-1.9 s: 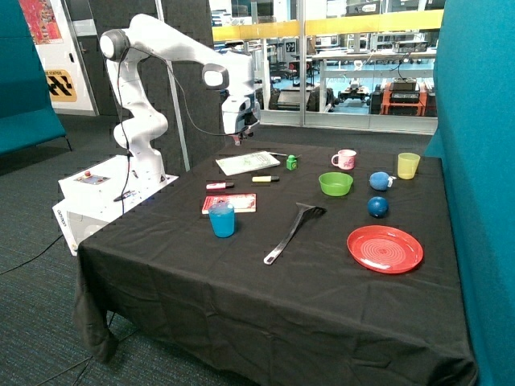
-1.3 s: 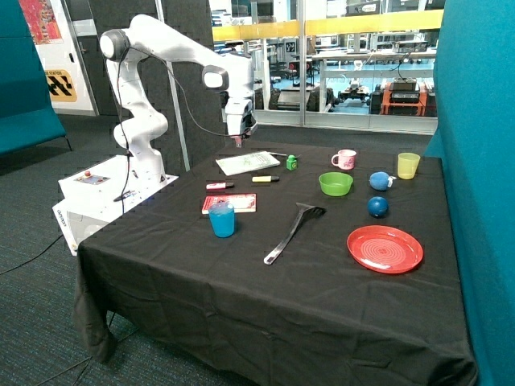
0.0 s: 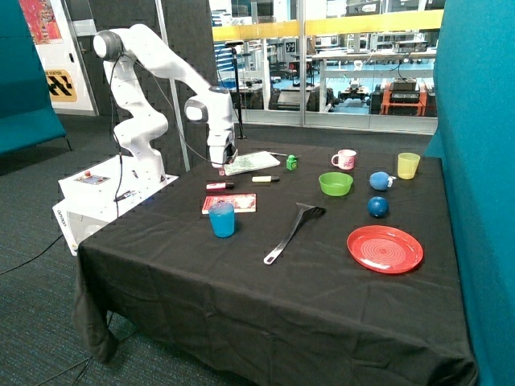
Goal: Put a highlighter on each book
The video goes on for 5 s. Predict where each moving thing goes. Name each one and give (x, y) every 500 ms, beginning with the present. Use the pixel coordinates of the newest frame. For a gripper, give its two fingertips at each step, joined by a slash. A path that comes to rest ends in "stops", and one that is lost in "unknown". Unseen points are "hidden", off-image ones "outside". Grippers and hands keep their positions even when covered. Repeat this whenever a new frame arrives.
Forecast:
gripper: (223, 174)/(228, 166) (221, 179)/(224, 175) (221, 181)/(223, 177) (219, 186)/(223, 180) (221, 187)/(224, 181) (222, 188)/(225, 182) (224, 189)/(227, 183) (225, 189)/(227, 185) (225, 189)/(226, 186) (225, 189)/(227, 186) (225, 183)/(227, 181)

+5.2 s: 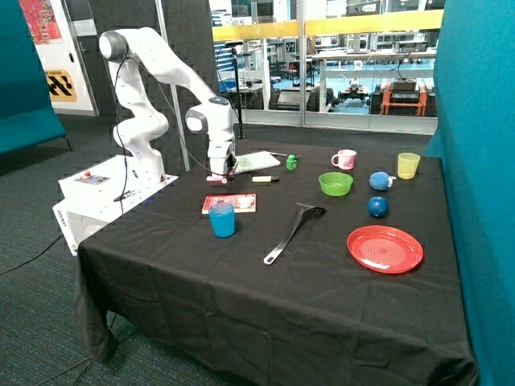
pink highlighter: (220, 179) (222, 179) (223, 185) (224, 192) (226, 197) stops
gripper: (226, 182)/(227, 179) (227, 182)/(229, 179) (228, 189)/(230, 186) (228, 196)/(231, 193) (231, 201)/(233, 198) (231, 202)/(233, 198) (228, 201)/(231, 197) (229, 194)/(232, 189) (231, 185)/(233, 181) (233, 177)/(234, 173) (232, 170)/(233, 166)

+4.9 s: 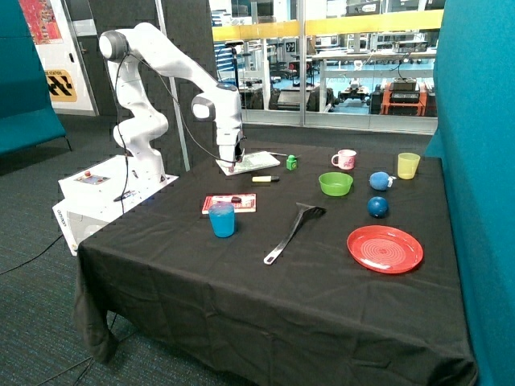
gripper: (232, 171)/(234, 167) (232, 164)/(232, 160) (236, 159)/(236, 155) (245, 165)/(246, 160) (252, 166)/(253, 162) (258, 166)/(259, 162) (262, 169)/(263, 164) (264, 172)/(265, 167) (265, 175)/(266, 170) (266, 180)/(268, 171) (268, 181)/(270, 173)

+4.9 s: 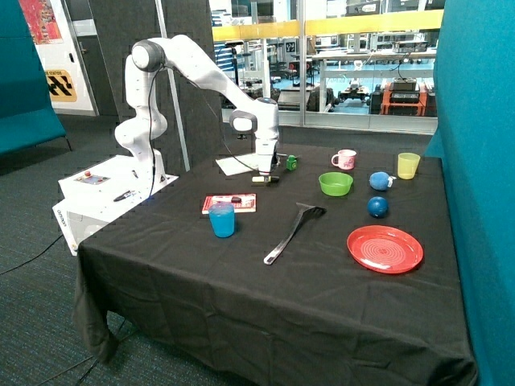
yellow highlighter: (266, 179) (266, 179) (266, 179) (266, 179) (266, 179) (264, 176) (258, 168) (251, 160) (245, 153) stops
gripper: (267, 181)/(270, 172) (269, 181)/(270, 175) (269, 181)/(270, 177) (270, 182)/(270, 179) (270, 182)/(271, 179) (268, 180)/(269, 177) (262, 171)/(263, 168) (255, 161)/(255, 159) (250, 155)/(248, 153) (248, 153)/(246, 152) (251, 157)/(249, 155)

